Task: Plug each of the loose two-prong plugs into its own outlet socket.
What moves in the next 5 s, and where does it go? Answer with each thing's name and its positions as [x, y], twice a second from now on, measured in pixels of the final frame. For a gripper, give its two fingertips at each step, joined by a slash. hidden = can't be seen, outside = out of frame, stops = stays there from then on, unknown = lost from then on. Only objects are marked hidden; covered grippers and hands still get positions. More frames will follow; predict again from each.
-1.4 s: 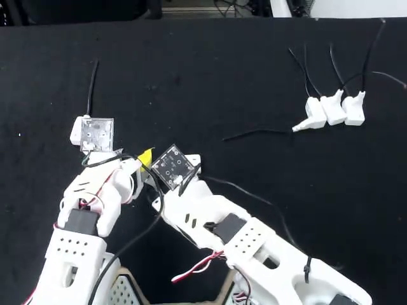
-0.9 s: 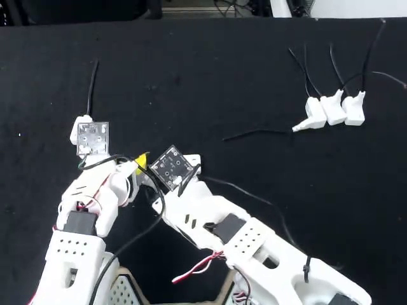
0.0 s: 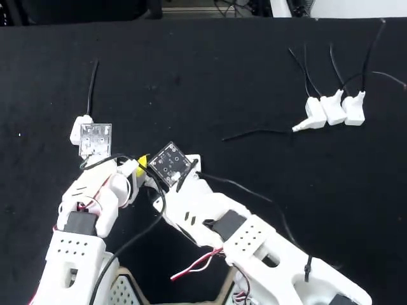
left gripper: [149, 154]/[120, 157] [148, 153]/[119, 157] [147, 153]/[117, 156] [146, 152]/[116, 156] [148, 156]/[118, 158] [139, 155]/[110, 158] [140, 158]/[111, 160] [140, 161]/[112, 162] [132, 166]/[104, 166] [130, 153]/[102, 155] [128, 139]/[101, 145]
right gripper: [141, 177]/[148, 171] [142, 177]/[149, 171] [144, 176]/[150, 171] [145, 176]/[151, 171] [173, 154]/[178, 150] [188, 156]/[193, 152] [193, 152]/[198, 149] [198, 148]/[203, 145] [193, 153]/[198, 150] [194, 154]/[200, 151] [197, 153]/[202, 150]

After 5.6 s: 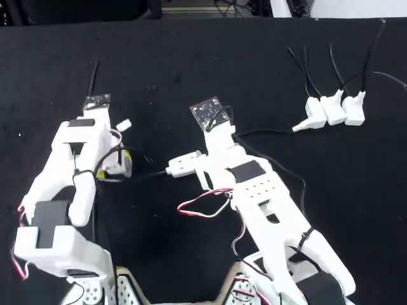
left gripper: [128, 156]/[100, 170] [127, 161]/[100, 174] [124, 169]/[97, 173] [123, 168]/[96, 173] [123, 168]/[96, 173] [123, 168]/[96, 173] [123, 168]/[96, 173] [120, 168]/[93, 172] [117, 164]/[89, 170] [125, 166]/[97, 168] [136, 169]/[109, 167]
right gripper: [197, 153]/[203, 150] [197, 154]/[203, 151] [188, 181]/[193, 177] [225, 201]/[229, 196] [225, 206]/[229, 201] [225, 208]/[230, 203] [225, 207]/[230, 202] [191, 200]/[196, 194] [148, 194]/[154, 188] [139, 195]/[144, 188] [137, 197]/[143, 190]

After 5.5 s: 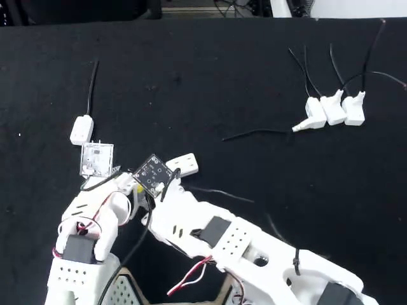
left gripper: [148, 173]/[120, 166] [150, 166]/[120, 165] [150, 166]/[119, 165] [150, 167]/[119, 167] [150, 168]/[119, 168] [134, 172]/[105, 169] [135, 175]/[107, 171] stops
right gripper: [135, 199]/[141, 193] [139, 199]/[148, 191] [142, 198]/[150, 191] [144, 197]/[152, 190] [147, 196]/[155, 189] [182, 172]/[188, 166] [188, 169]/[196, 164] [191, 165]/[200, 159] [191, 162]/[200, 156] [188, 160]/[198, 156] [188, 159]/[197, 156]

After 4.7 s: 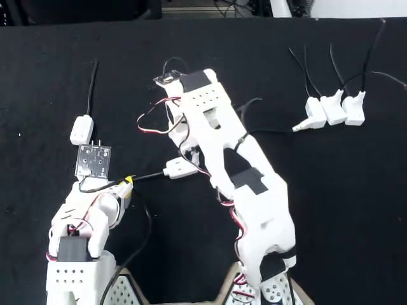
right gripper: [188, 159]/[197, 156] [188, 159]/[197, 156] [188, 159]/[197, 156] [188, 160]/[198, 157] [187, 159]/[197, 156] [192, 161]/[201, 158] [210, 172]/[218, 170] [228, 184]/[235, 182] [237, 194]/[244, 191] [249, 196]/[255, 193] [256, 197]/[263, 194]

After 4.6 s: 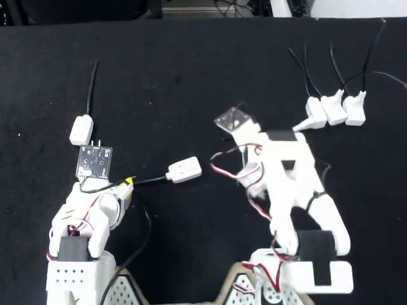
left gripper: [135, 177]/[108, 172] [135, 177]/[108, 172] [135, 177]/[108, 172] [135, 177]/[108, 172] [130, 152]/[100, 158] [155, 157]/[125, 161] [151, 167]/[127, 163] [156, 160]/[126, 159] [141, 153]/[111, 155] [126, 145]/[96, 151] [126, 154]/[97, 159]
right gripper: [251, 196]/[258, 193] [258, 197]/[264, 194] [258, 203]/[264, 201] [217, 187]/[223, 181] [158, 188]/[165, 182] [153, 183]/[160, 178] [146, 190]/[153, 184] [151, 186]/[158, 181] [159, 185]/[166, 180] [166, 184]/[173, 178] [180, 180]/[187, 176]

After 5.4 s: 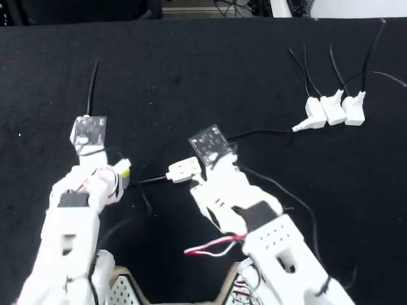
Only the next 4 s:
left gripper: [130, 165]/[102, 167] [132, 177]/[105, 179] [138, 188]/[111, 189] [141, 195]/[113, 194] [129, 200]/[101, 200] [122, 203]/[96, 203] stops
right gripper: [193, 177]/[199, 173] [199, 172]/[205, 168] [203, 168]/[209, 165] [202, 169]/[209, 166] [204, 174]/[212, 169] [203, 174]/[212, 169] [194, 174]/[203, 168] [190, 173]/[199, 167] [186, 169]/[197, 165]

